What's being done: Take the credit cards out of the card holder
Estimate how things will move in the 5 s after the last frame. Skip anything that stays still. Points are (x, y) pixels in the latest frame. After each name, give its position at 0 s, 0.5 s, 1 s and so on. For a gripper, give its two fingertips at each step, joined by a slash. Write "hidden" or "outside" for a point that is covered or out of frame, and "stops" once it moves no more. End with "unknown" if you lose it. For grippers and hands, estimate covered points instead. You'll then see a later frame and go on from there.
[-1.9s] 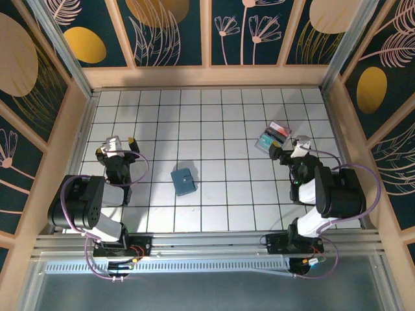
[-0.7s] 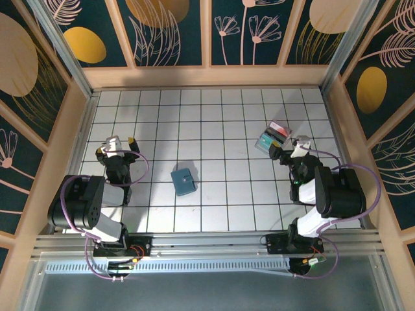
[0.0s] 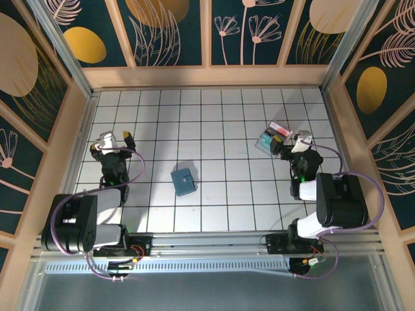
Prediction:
clear plastic stand with cards: (273, 139) (273, 139) (273, 139) (273, 139) (257, 134) (242, 128) (240, 126) stops
robot's left gripper: (99, 140)/(122, 131) (88, 136)/(109, 122) (110, 143)/(128, 130) (133, 144)/(151, 134) (133, 143)/(151, 132) (133, 143)/(151, 132) (133, 143)/(151, 131) (157, 159)/(171, 149) (171, 180)/(181, 174) (174, 185)/(182, 181) (180, 180)/(182, 179)
robot's right gripper: (275, 136)/(296, 134) (279, 120)/(302, 121) (284, 125)/(302, 134) (272, 132)/(288, 142) (258, 122)/(273, 132) (239, 120)/(253, 128) (238, 117)/(253, 124) (247, 121)/(264, 128) (242, 128)/(261, 134) (243, 129)/(261, 136) (240, 132)/(259, 138)

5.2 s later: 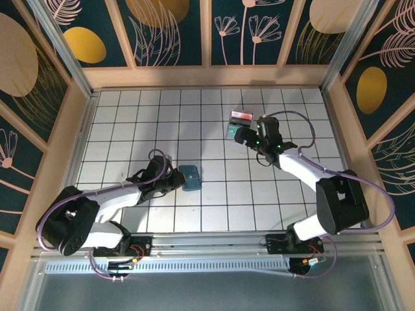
blue card holder: (190, 178) (200, 167) (214, 144) (216, 143) (219, 141) (226, 135) (228, 133) (227, 132) (225, 133) (223, 133) (220, 133)
robot's left gripper: (183, 178)/(184, 177) (194, 165)/(194, 165) (208, 144)/(208, 144) (211, 144)/(211, 144) (212, 140)/(212, 140) (205, 134)/(211, 134) (212, 132)/(220, 138) (218, 134)/(222, 140) (216, 136)/(222, 145) (217, 141)/(221, 147) (219, 144)/(220, 145)
robot's right gripper: (237, 134)/(255, 140) (226, 149)/(241, 154) (217, 140)/(230, 141) (215, 132)/(226, 132) (217, 130)/(220, 130) (226, 124)/(227, 124) (228, 121)/(229, 121) (226, 121)/(226, 121) (223, 122)/(223, 122) stops

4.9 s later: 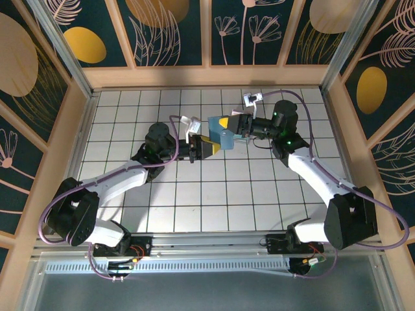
robot's right gripper: (220, 122)/(221, 122) (223, 117)/(228, 116) (234, 131)/(243, 131) (217, 138)/(225, 138) (218, 136)/(225, 137) (221, 136)/(224, 137) (229, 136)/(229, 136) (229, 132)/(245, 133) (229, 135)/(246, 129) (229, 138)/(242, 131) (236, 142)/(242, 137)

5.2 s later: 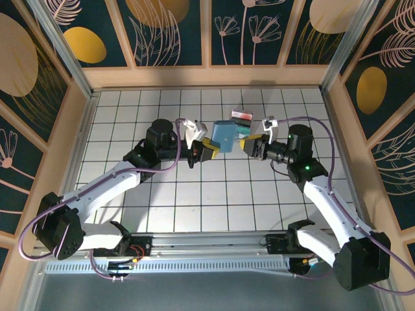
blue card holder: (224, 137) (224, 142) (225, 147) (225, 149) (225, 146) (224, 145) (224, 146) (224, 148) (223, 147) (223, 146) (224, 143)
robot's left gripper: (218, 146)/(219, 148) (218, 150)/(219, 152) (218, 156)/(219, 158) (219, 158)/(219, 160) (218, 138)/(222, 150) (220, 140)/(220, 141) (217, 142)/(217, 143) (217, 144)/(217, 144) (217, 144)/(217, 144) (217, 143)/(217, 144) (219, 135)/(222, 142)
robot's right gripper: (240, 142)/(244, 139) (238, 150)/(244, 140) (237, 152)/(240, 139) (232, 151)/(232, 146) (231, 146)/(232, 145) (231, 145)/(232, 141) (235, 150)/(236, 142) (236, 150)/(237, 144) (234, 150)/(235, 145) (231, 149)/(231, 146) (230, 141)/(230, 141)

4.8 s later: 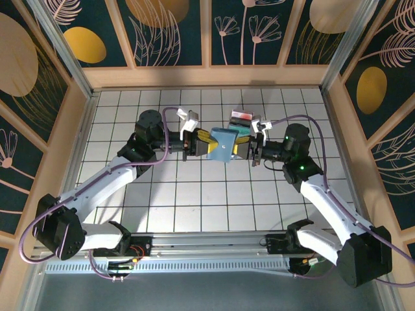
blue card holder: (222, 145) (226, 140) (230, 134) (232, 135) (232, 137) stops
robot's left gripper: (217, 141)/(217, 143) (219, 133)/(226, 142) (216, 129)/(226, 137) (221, 135)/(231, 143) (223, 139)/(233, 145) (225, 138)/(232, 142) (223, 138)/(232, 143) (223, 138)/(233, 143) (224, 139)/(232, 143) (224, 141)/(226, 142) (224, 143)/(225, 144)
robot's right gripper: (230, 146)/(230, 146) (232, 138)/(232, 138) (236, 135)/(236, 135) (235, 140)/(235, 140) (236, 142)/(236, 142) (234, 143)/(234, 143) (234, 141)/(234, 141) (233, 142)/(233, 142) (233, 142)/(233, 142) (237, 143)/(240, 143) (228, 141)/(235, 140)

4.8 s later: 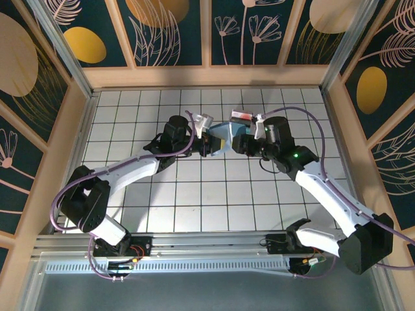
robot's right gripper: (231, 141)/(240, 141) (234, 139)/(235, 139) (235, 140)/(236, 140) (235, 141)/(235, 141) (232, 141)/(235, 141) (226, 139)/(238, 138) (222, 139)/(234, 138) (226, 137)/(231, 137) (225, 136)/(236, 135) (222, 135)/(235, 134) (222, 135)/(232, 134)

